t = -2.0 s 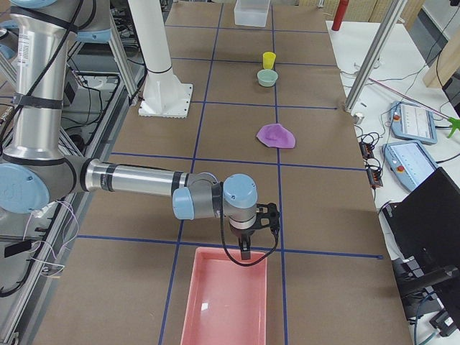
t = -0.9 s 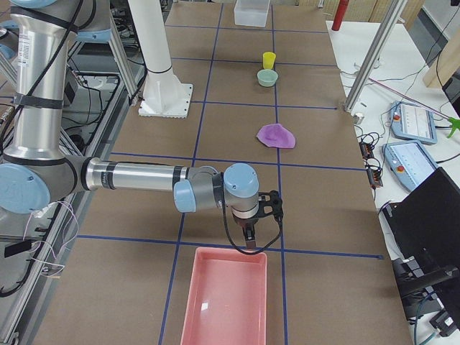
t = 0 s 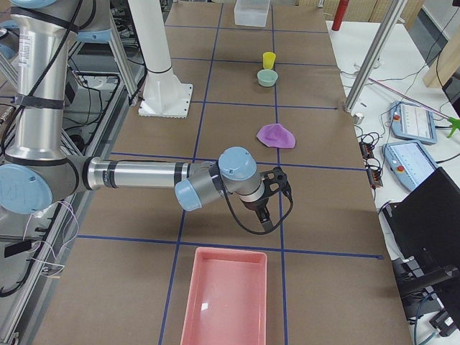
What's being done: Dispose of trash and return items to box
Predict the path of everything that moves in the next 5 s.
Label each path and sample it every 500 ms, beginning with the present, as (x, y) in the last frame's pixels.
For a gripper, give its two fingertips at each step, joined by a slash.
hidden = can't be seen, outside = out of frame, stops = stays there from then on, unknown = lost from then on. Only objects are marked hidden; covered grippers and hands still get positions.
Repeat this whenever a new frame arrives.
yellow cup: (269, 60) (269, 60) (269, 60) (269, 60) (269, 61) (272, 50) (275, 39) (275, 7) (266, 3) (260, 1) (256, 3)
robot's left gripper: outside (272, 2)/(266, 8) (269, 32)/(266, 39) (272, 43)/(270, 49) (268, 52)/(267, 58) (267, 57)/(267, 57) (275, 33)/(275, 33) outside outside outside outside
robot's right gripper: (260, 202)/(270, 225) (262, 191)/(269, 214) (264, 180)/(267, 202) (266, 179)/(267, 199) (266, 179)/(266, 199) (266, 179)/(266, 199) (266, 178)/(266, 199) (265, 178)/(266, 198) (266, 176)/(268, 196) (267, 174)/(269, 194) (268, 173)/(270, 193)

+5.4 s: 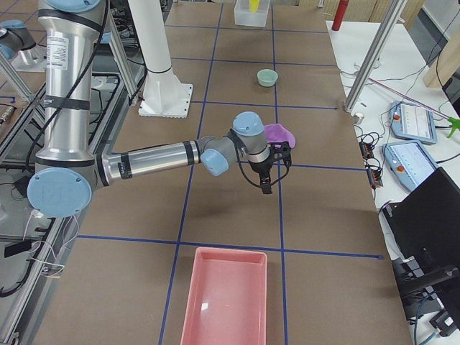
pale green bowl: (267, 78) (267, 78) (267, 78) (267, 78) (267, 78) (267, 78) (266, 71) (268, 44) (269, 17) (267, 2) (261, 5)
robot's left gripper: outside outside outside/(277, 2) (267, 35)/(269, 41) (261, 59)/(262, 67) (263, 67)/(264, 72) (264, 69)/(264, 70) (272, 46)/(272, 46) (277, 5)/(277, 5) outside outside
robot's right gripper: (268, 173)/(270, 193) (268, 172)/(270, 192) (268, 172)/(270, 192) (268, 173)/(270, 192) (268, 173)/(270, 193) (268, 173)/(269, 193) (268, 173)/(269, 193) (271, 167)/(272, 187) (275, 152)/(275, 172) (276, 146)/(275, 165) (277, 142)/(276, 159)

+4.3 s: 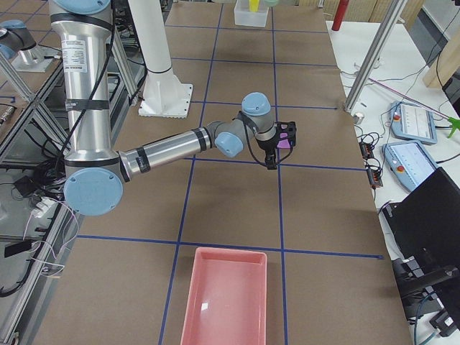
pale green bowl: (270, 1) (264, 4) (257, 6) (252, 8) (252, 10) stops
robot's left gripper: outside outside outside (253, 1)/(253, 1) (256, 2)/(254, 4) outside outside stops
robot's right gripper: (275, 149)/(275, 168) (277, 143)/(276, 161) (277, 141)/(276, 159) (277, 142)/(276, 160) (276, 142)/(276, 160) (279, 131)/(277, 147) (272, 124)/(269, 138) (274, 125)/(272, 135) (277, 121)/(273, 131) (280, 123)/(277, 131) (280, 126)/(279, 129)

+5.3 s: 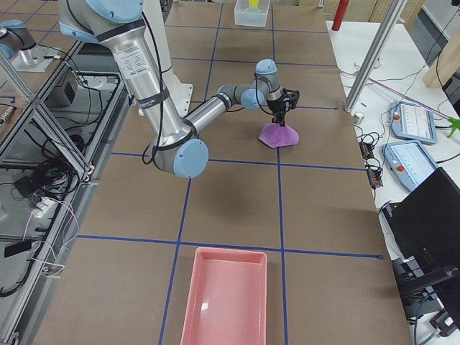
purple cloth: (279, 135) (291, 145) (289, 175) (277, 221) (261, 251) (243, 271) (224, 291) (219, 297) stops
robot's right gripper: (283, 126)/(283, 126) (296, 131)/(296, 132) (304, 156)/(304, 156) (292, 207)/(293, 208) (245, 258)/(245, 259) (221, 268)/(222, 280) (231, 251)/(231, 281) (239, 235)/(238, 263) (241, 226)/(240, 252) (241, 225)/(240, 251) (243, 222)/(242, 248)

